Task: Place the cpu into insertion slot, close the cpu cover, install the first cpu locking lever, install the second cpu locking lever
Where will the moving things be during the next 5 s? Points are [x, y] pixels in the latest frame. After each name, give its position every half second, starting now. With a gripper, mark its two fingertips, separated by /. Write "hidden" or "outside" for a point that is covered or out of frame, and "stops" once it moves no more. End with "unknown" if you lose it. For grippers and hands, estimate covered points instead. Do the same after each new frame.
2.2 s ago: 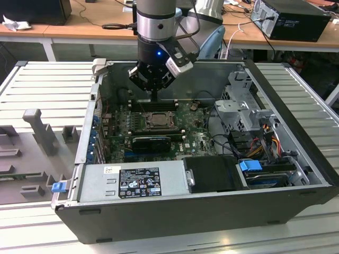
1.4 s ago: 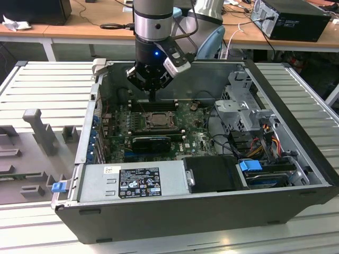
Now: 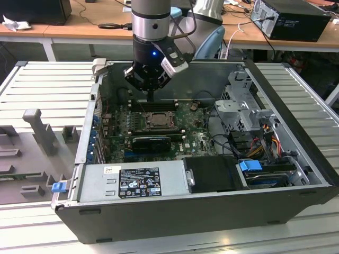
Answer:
gripper: [150, 102]/[150, 102] [148, 102]/[147, 102] [147, 104]/[147, 104] [145, 104]/[145, 104] [141, 104]/[141, 104] [135, 105]/[135, 105] [131, 104]/[131, 104] [131, 103]/[131, 103] [134, 102]/[134, 102] [138, 102]/[138, 102] [139, 102]/[139, 102]

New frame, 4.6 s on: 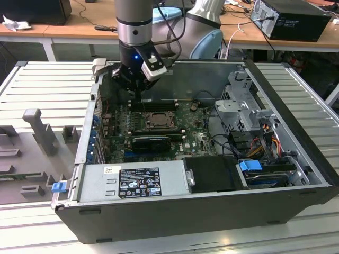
metal cpu locking lever: [144, 106] [144, 106] [145, 106] [149, 107] [157, 107] stops
gripper: [138, 102]/[138, 102] [139, 102]/[139, 102] [141, 102]/[141, 102] [143, 102]/[143, 102] [144, 102]/[144, 102] [147, 102]/[146, 102] [150, 102]/[150, 102] [152, 101]/[152, 101] [154, 103]/[154, 103] [156, 105]/[156, 105] [161, 107]/[161, 107]

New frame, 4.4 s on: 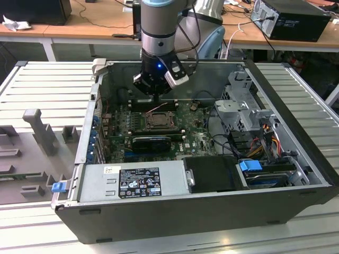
gripper: [156, 104]/[156, 104] [160, 106]/[160, 106] [162, 108]/[162, 108] [163, 109]/[163, 109] [163, 110]/[163, 110] [163, 111]/[163, 111] [164, 111]/[163, 111] [164, 112]/[163, 112] [164, 111]/[164, 111] [164, 108]/[164, 108] [164, 108]/[164, 108]

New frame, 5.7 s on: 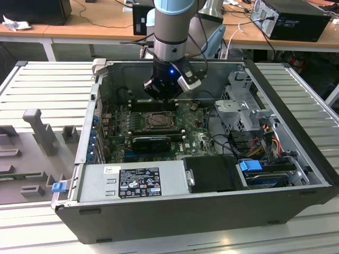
gripper: [164, 109]/[164, 109] [164, 110]/[164, 110] [164, 110]/[164, 110] [165, 111]/[164, 111] [165, 110]/[165, 110] [165, 112]/[165, 112] [166, 118]/[166, 118] [166, 121]/[165, 121] [166, 122]/[166, 122] [162, 124]/[161, 124] [154, 128]/[154, 128]

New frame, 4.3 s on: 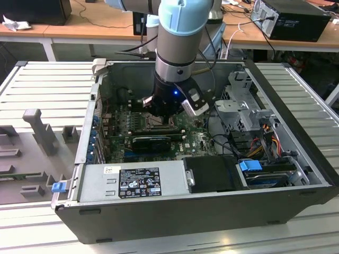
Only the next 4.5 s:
gripper: [165, 123]/[165, 123] [155, 126]/[155, 126] [153, 130]/[153, 130] [150, 129]/[150, 129] [149, 130]/[149, 130] [146, 131]/[146, 131] [146, 130]/[146, 130] [146, 130]/[145, 130] stops

